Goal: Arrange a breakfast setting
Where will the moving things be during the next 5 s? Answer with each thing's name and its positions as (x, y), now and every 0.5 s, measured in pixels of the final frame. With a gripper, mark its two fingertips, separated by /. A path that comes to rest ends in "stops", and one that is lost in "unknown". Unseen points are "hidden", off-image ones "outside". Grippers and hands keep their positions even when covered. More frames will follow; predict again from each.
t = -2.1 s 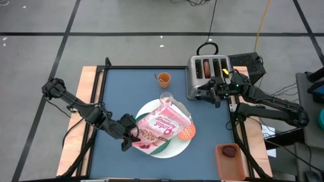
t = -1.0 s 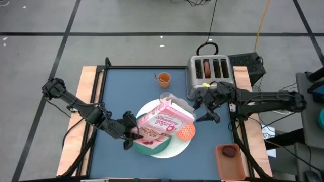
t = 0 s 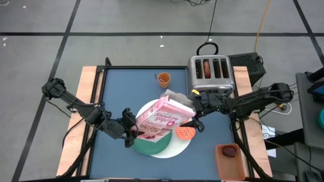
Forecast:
pink cereal box: (164, 120) (163, 119) (163, 120) (162, 121) (159, 123) (159, 123) (161, 121) (163, 120) (165, 119) (168, 118) (175, 114)
robot's left gripper: (143, 123)/(145, 132) (143, 123)/(145, 131) (143, 123)/(145, 131) (143, 123)/(145, 132) (140, 123)/(142, 136) (126, 122)/(128, 135) (125, 128)/(128, 141) (128, 130)/(132, 142) (129, 125)/(136, 135) (128, 124)/(136, 133) (139, 120)/(146, 129)
robot's right gripper: (179, 127)/(174, 116) (177, 125)/(172, 115) (176, 122)/(173, 116) (175, 121)/(174, 117) (175, 120)/(174, 117) (176, 119)/(174, 116) (179, 117)/(177, 114) (180, 117)/(178, 113) (180, 116)/(179, 113) (186, 114)/(184, 110) (193, 112)/(191, 108)

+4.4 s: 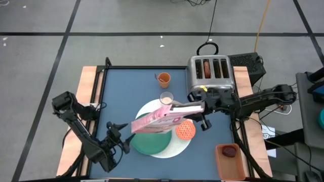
pink cereal box: (167, 118) (174, 114) (180, 110) (186, 107) (187, 106) (187, 104) (187, 103) (186, 102) (181, 102) (178, 102) (177, 103)
robot's left gripper: (128, 124)/(136, 133) (137, 121)/(144, 131) (148, 109)/(153, 119) (152, 104)/(155, 115) (135, 98)/(141, 107) (156, 102)/(155, 114) (160, 99)/(160, 113) stops
robot's right gripper: (184, 114)/(183, 111) (191, 112)/(190, 108) (203, 108)/(202, 104) (211, 106)/(209, 102) (211, 106)/(209, 102) (211, 105)/(209, 101) (211, 103)/(210, 99) (209, 102)/(208, 98) (201, 102)/(201, 98) (199, 102)/(198, 98) (198, 102)/(198, 98)

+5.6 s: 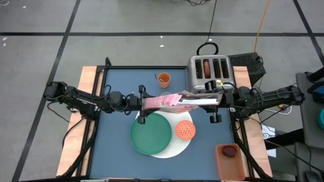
pink cereal box: (177, 103) (177, 103) (178, 103) (178, 103) (174, 106) (166, 116) (160, 124) stops
robot's left gripper: (159, 99)/(159, 109) (159, 100)/(159, 109) (159, 100)/(159, 109) (159, 99)/(159, 109) (153, 102)/(152, 111) (145, 112)/(144, 120) (140, 118)/(139, 125) (139, 117)/(139, 124) (139, 118)/(140, 125) (140, 118)/(142, 124) (140, 115)/(141, 122)
robot's right gripper: (198, 103)/(197, 98) (198, 103)/(197, 98) (198, 106)/(196, 95) (203, 107)/(200, 95) (204, 109)/(201, 98) (202, 112)/(200, 101) stops

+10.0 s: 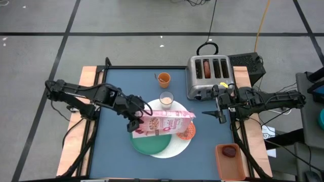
pink cereal box: (163, 123) (163, 122) (163, 122) (164, 122) (164, 123) (165, 124) (165, 124) (164, 125) (165, 125) (169, 123) (175, 119)
robot's left gripper: (142, 114)/(143, 121) (141, 114)/(143, 122) (141, 115)/(143, 122) (142, 113)/(143, 121) (141, 114)/(143, 122) (141, 115)/(143, 123) (142, 115)/(143, 124) (141, 117)/(142, 126) (142, 117)/(143, 126) (147, 115)/(148, 124) (152, 113)/(153, 123)
robot's right gripper: (202, 112)/(200, 101) (202, 112)/(200, 101) (202, 112)/(200, 101) (202, 112)/(200, 101) (202, 112)/(200, 101) (205, 111)/(203, 100) (210, 107)/(209, 97) (208, 110)/(207, 100) (202, 118)/(200, 110) (200, 119)/(198, 111) (199, 119)/(197, 110)

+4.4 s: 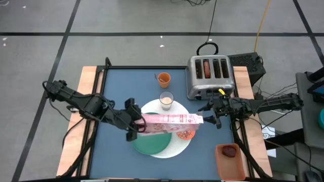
pink cereal box: (168, 124) (174, 120) (180, 115) (184, 106) (186, 101) (186, 100) (186, 100) (185, 100) (185, 101) (183, 101) (181, 102)
robot's left gripper: (145, 116)/(146, 125) (151, 114)/(152, 123) (158, 108)/(159, 119) (161, 100)/(163, 110) (161, 98)/(163, 108) (162, 98)/(163, 109) (162, 96)/(164, 106) (162, 96)/(164, 107) (161, 96)/(163, 107) (158, 97)/(161, 111) (157, 95)/(161, 110)
robot's right gripper: (200, 119)/(198, 111) (200, 119)/(198, 111) (198, 116)/(196, 106) (201, 114)/(197, 102) (192, 112)/(189, 100) (195, 110)/(193, 98) (187, 110)/(185, 98) (188, 108)/(186, 99) (187, 108)/(185, 100) stops

